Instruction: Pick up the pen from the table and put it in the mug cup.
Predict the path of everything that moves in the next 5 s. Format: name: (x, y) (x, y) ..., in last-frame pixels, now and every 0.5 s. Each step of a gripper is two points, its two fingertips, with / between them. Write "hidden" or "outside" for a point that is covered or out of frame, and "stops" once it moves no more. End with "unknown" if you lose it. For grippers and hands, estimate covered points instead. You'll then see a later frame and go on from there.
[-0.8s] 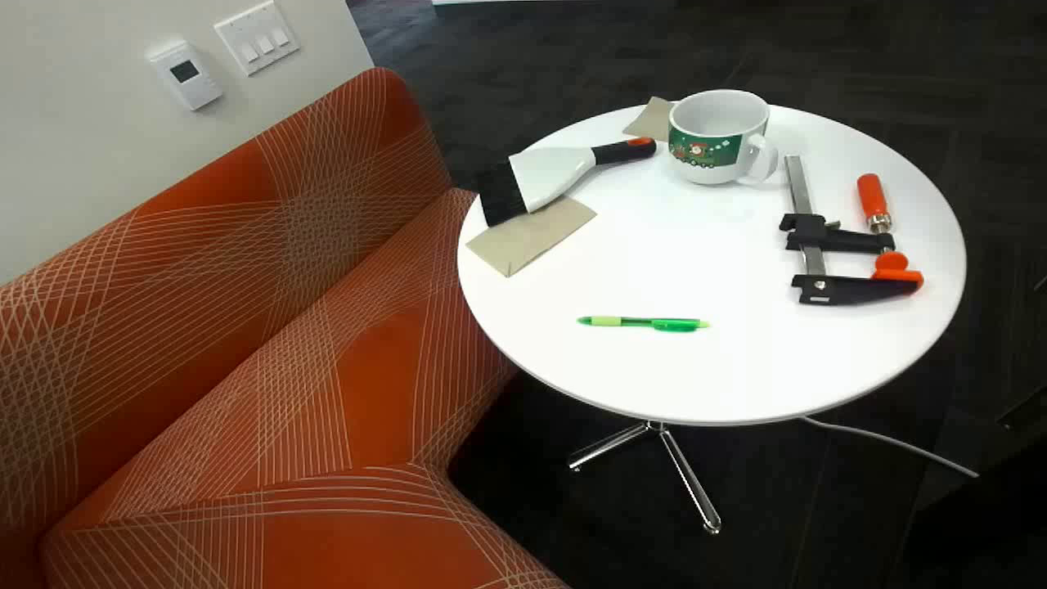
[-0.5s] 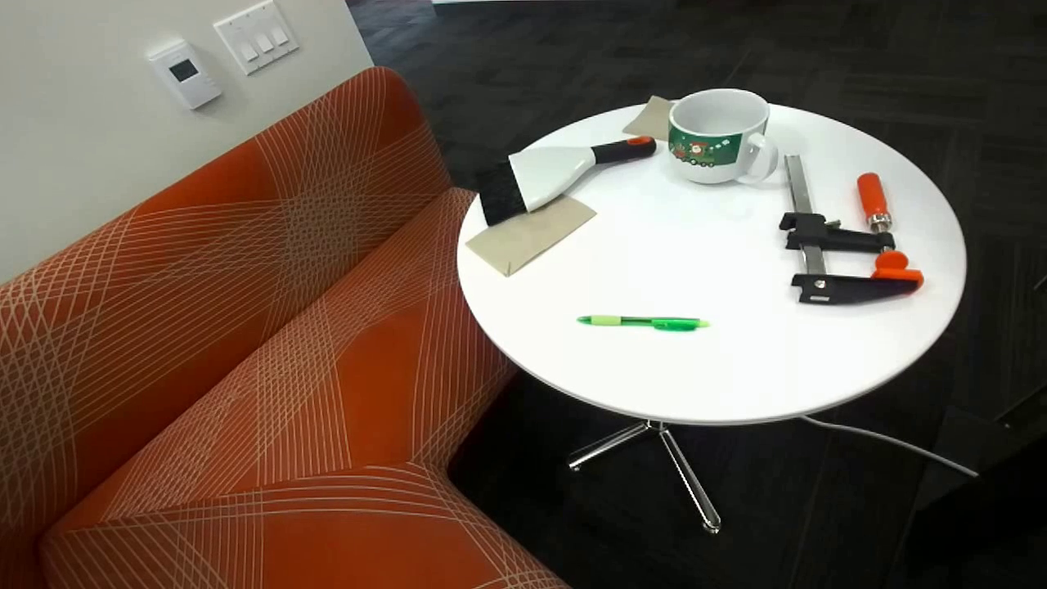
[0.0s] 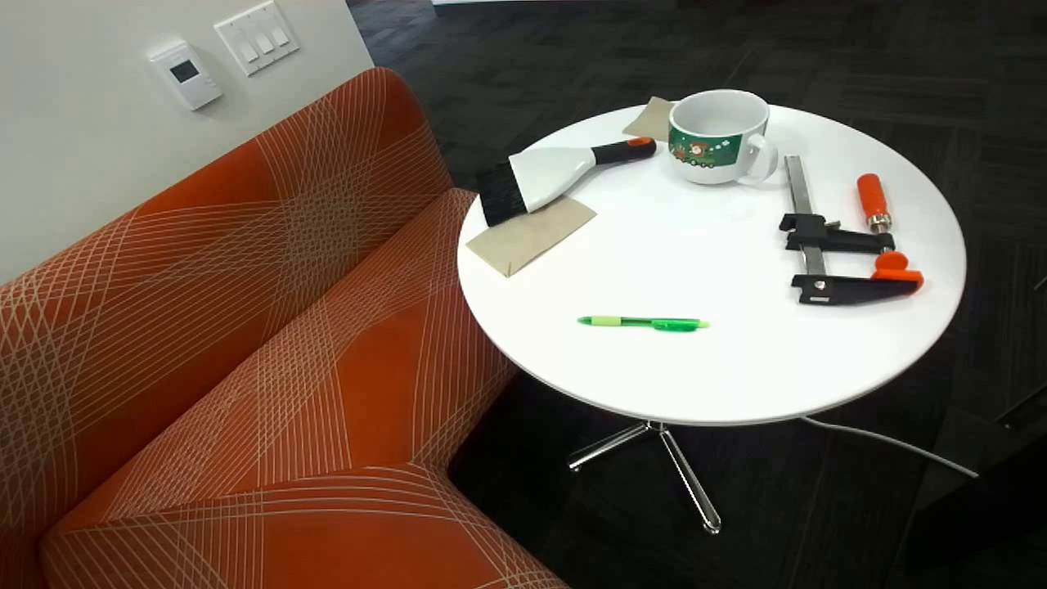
gripper: outside outside outside outside outside (762, 76)/(765, 140) (685, 168)/(681, 233) (645, 216)/(638, 278) (631, 251)/(624, 313) (632, 269)/(626, 330) (636, 282)/(630, 338)

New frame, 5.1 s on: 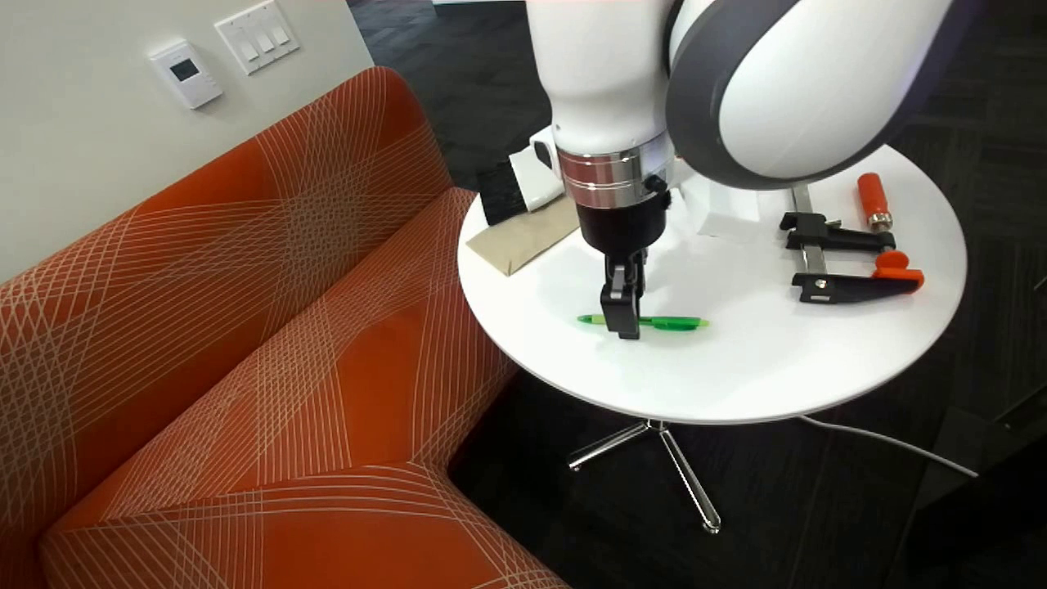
green pen: (643, 322) (643, 315) (634, 271) (630, 180) (660, 99) (672, 49) (638, 46) (643, 24) (672, 21) (703, 30) (720, 54)
gripper: (635, 290)/(630, 336) (628, 310)/(627, 320) (616, 287)/(615, 294) (612, 154)/(608, 160) (652, 24)/(647, 31) (651, 47)/(646, 53) (625, 38)/(618, 44) (636, 7)/(627, 12) outside/(653, 2) (714, 1)/(704, 5) (722, 34)/(713, 37)

